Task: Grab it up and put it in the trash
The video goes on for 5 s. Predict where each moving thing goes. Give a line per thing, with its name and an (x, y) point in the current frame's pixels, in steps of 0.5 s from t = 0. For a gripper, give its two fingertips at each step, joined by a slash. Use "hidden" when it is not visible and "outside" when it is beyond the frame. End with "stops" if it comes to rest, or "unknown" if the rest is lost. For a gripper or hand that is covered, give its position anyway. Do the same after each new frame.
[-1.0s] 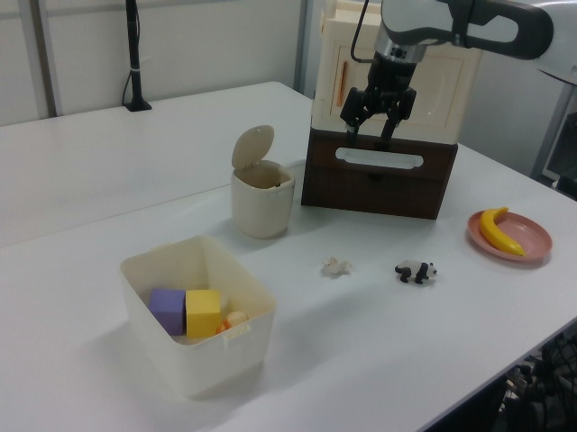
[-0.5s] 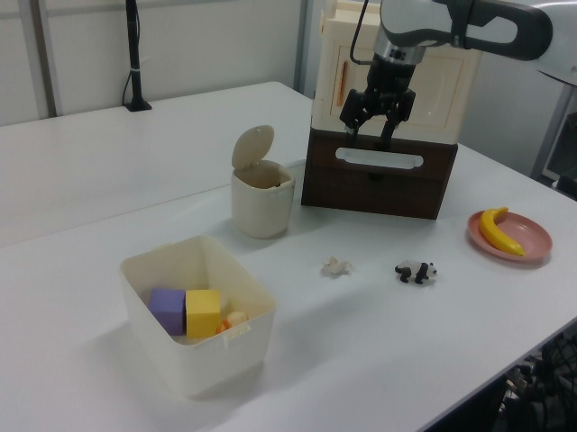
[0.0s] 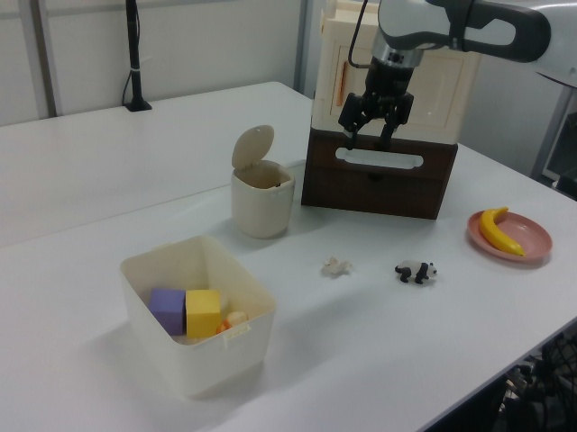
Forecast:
crumpled white paper: (336, 266) (336, 266) (336, 266) (336, 266) (336, 266) (336, 266) (336, 264) (332, 256) (321, 221) (299, 171) (269, 159)
gripper: (382, 143)/(349, 148) (368, 161)/(335, 166) (362, 199)/(331, 207) (361, 226)/(331, 237) (361, 246)/(332, 258) (355, 255)/(330, 268) (340, 261)/(332, 265) (337, 261)/(334, 262) (326, 224)/(324, 225) (304, 170)/(302, 171) (267, 162)/(265, 163)

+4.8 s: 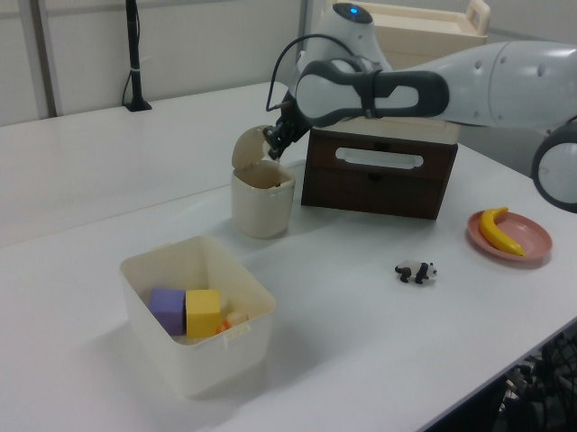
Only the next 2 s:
crumpled white paper: (272, 155) (263, 167) hidden hidden hidden
gripper: (276, 156)/(273, 157) (266, 169)/(263, 170) (280, 158)/(254, 170) (320, 153)/(292, 166) (369, 133)/(337, 139)

